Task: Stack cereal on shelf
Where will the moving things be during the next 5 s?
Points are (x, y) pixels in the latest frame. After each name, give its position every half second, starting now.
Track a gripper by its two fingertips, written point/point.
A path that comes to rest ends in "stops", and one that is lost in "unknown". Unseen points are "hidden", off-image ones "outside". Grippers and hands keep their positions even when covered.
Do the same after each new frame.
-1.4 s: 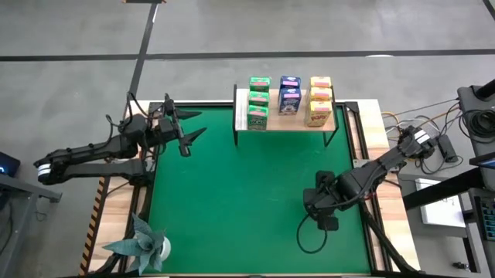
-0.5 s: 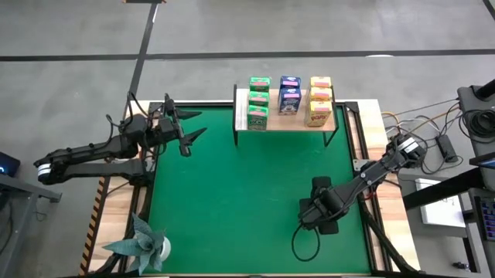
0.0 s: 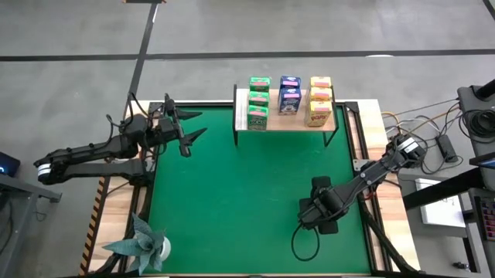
blue cereal box: hidden hidden hidden (270, 166) (273, 145) (284, 124) (286, 121) (289, 118) stops
robot's right gripper: (321, 212)/(319, 202) (315, 214)/(314, 203) (294, 191)/(297, 181) (270, 168)/(271, 158) (274, 149)/(274, 139) (280, 127)/(280, 117) (283, 123)/(284, 113) (286, 120)/(287, 111) (289, 122)/(290, 111) (287, 121)/(287, 110) (284, 120)/(285, 108)

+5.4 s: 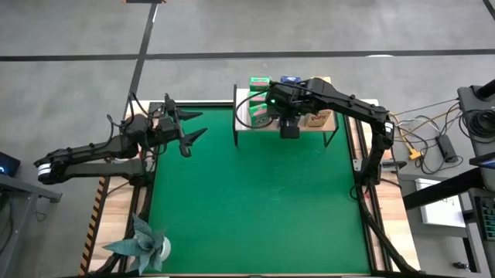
robot's right gripper: (283, 119)/(283, 108) (283, 119)/(283, 104) (282, 116)/(283, 102) (280, 112)/(281, 102) (282, 109)/(282, 109) (283, 108)/(283, 108) stops

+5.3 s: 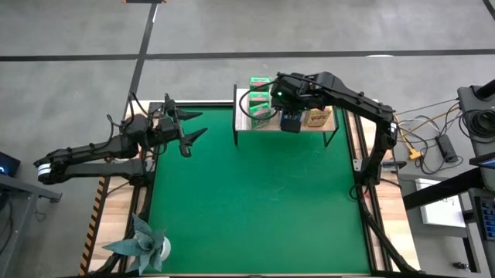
robot's left gripper: (203, 113)/(207, 127) (211, 118)/(214, 132) (219, 119)/(221, 132) (226, 125)/(228, 138) (239, 123)/(242, 136) (249, 121)/(252, 134) (251, 121)/(254, 132) (254, 127)/(255, 129) (255, 123)/(255, 123) (253, 119)/(253, 119) (253, 118)/(253, 118)
robot's right gripper: (286, 106)/(286, 106) (274, 112)/(274, 112) (270, 131)/(270, 131) (278, 140)/(278, 139) (288, 144)/(288, 144) (294, 144)/(294, 144) stops

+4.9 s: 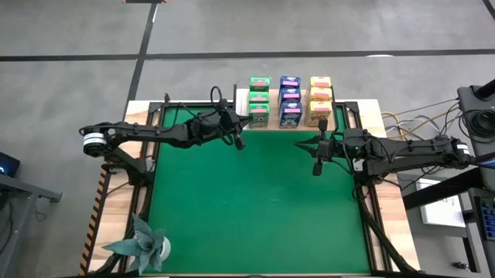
robot's left gripper: (253, 118)/(253, 118) (253, 118)/(253, 118) (253, 118)/(253, 118) (253, 118)/(253, 118) (253, 120)/(253, 120) (245, 118)/(245, 118) (244, 110)/(244, 110) (245, 114)/(245, 114) (228, 133)/(228, 133) (207, 134)/(207, 134) (197, 138)/(197, 138)
robot's right gripper: (294, 143)/(294, 143) (294, 143)/(294, 143) (294, 143)/(294, 143) (294, 143)/(294, 143) (294, 143)/(294, 143) (294, 143)/(294, 143) (294, 143)/(294, 143) (294, 144)/(294, 143) (306, 147)/(306, 147) (322, 153)/(322, 152) (322, 155)/(322, 155)

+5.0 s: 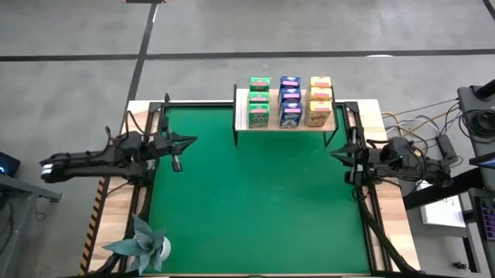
robot's left gripper: (198, 138)/(198, 138) (193, 143)/(193, 143) (195, 152)/(195, 152) stops
robot's right gripper: (322, 156)/(322, 155) (317, 156)/(317, 156) (313, 158)/(313, 158) stops

